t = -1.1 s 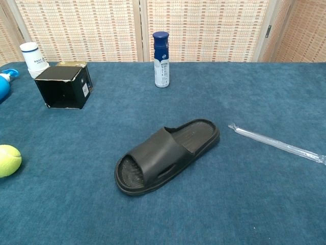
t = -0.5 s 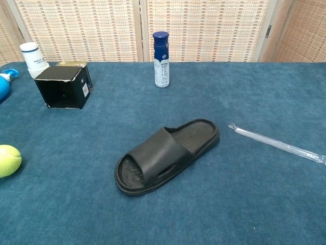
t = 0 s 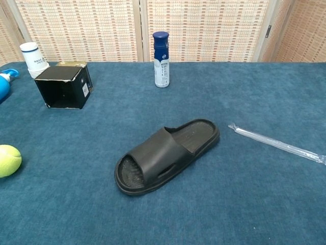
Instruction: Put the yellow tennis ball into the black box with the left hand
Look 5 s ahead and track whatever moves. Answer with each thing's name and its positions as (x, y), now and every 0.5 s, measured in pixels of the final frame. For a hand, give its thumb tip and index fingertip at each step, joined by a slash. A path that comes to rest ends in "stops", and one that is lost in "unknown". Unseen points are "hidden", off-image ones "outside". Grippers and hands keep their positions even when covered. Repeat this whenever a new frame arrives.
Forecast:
yellow tennis ball: (5, 161) (5, 161) (5, 161) (5, 161) (5, 161) (14, 149) (31, 131) (46, 115) (47, 110) (52, 102) (64, 92)
left robot hand: outside outside outside outside outside outside (41, 149)/(27, 153) (47, 135)/(36, 139) (57, 126)/(44, 130) (63, 124)/(55, 124) (63, 113)/(70, 96)

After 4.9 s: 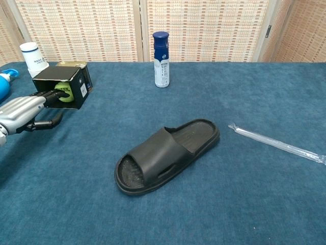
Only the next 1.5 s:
left robot hand: (62, 112)/(69, 95) (66, 116)/(72, 97) (62, 121)/(70, 102) (49, 128)/(57, 104)

